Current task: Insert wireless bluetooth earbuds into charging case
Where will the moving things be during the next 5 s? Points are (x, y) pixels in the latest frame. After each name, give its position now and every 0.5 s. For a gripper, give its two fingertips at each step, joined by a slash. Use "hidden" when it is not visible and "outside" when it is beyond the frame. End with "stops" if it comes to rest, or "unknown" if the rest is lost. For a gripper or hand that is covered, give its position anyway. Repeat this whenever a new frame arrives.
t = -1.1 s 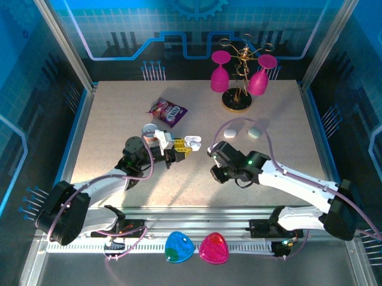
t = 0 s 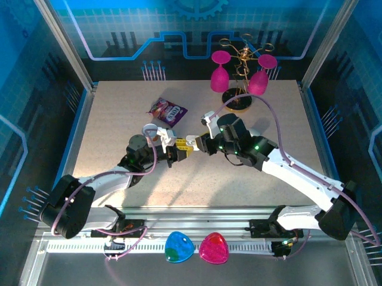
white earbud charging case: (193, 143) (193, 142) (193, 141) (194, 141) (195, 145) (195, 148) (196, 150) (199, 152) (210, 151) (220, 159) (223, 163)
robot's left gripper: (191, 144)/(192, 147) (192, 142)/(193, 146) (192, 141)/(194, 144) (192, 141)/(194, 144) (194, 146)/(195, 150) (194, 147)/(195, 150) (195, 150)/(195, 154) (196, 151)/(195, 156) (190, 138)/(194, 160) (192, 149)/(197, 171) (173, 136)/(186, 153)
robot's right gripper: (197, 137)/(202, 135) (197, 134)/(201, 133) (197, 137)/(202, 135) (198, 134)/(208, 129) (204, 131)/(213, 129) (203, 138)/(211, 134) (203, 151)/(209, 142) (200, 152)/(202, 149) (219, 149)/(222, 148) (225, 162)/(229, 163) (228, 149)/(244, 152)

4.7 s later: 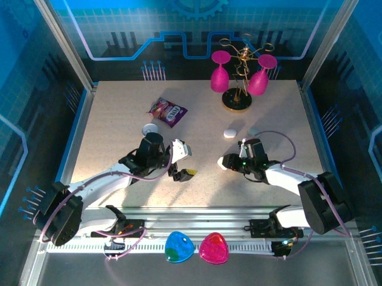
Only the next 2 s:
robot's left gripper: (190, 149)/(196, 171) (153, 132)/(172, 143) (127, 143)/(148, 147) (126, 132)/(146, 134) (126, 132)/(146, 133)
robot's right gripper: (224, 159)/(231, 162) (236, 143)/(256, 144) (249, 142)/(270, 142) (248, 138)/(268, 137) (247, 132)/(267, 131)

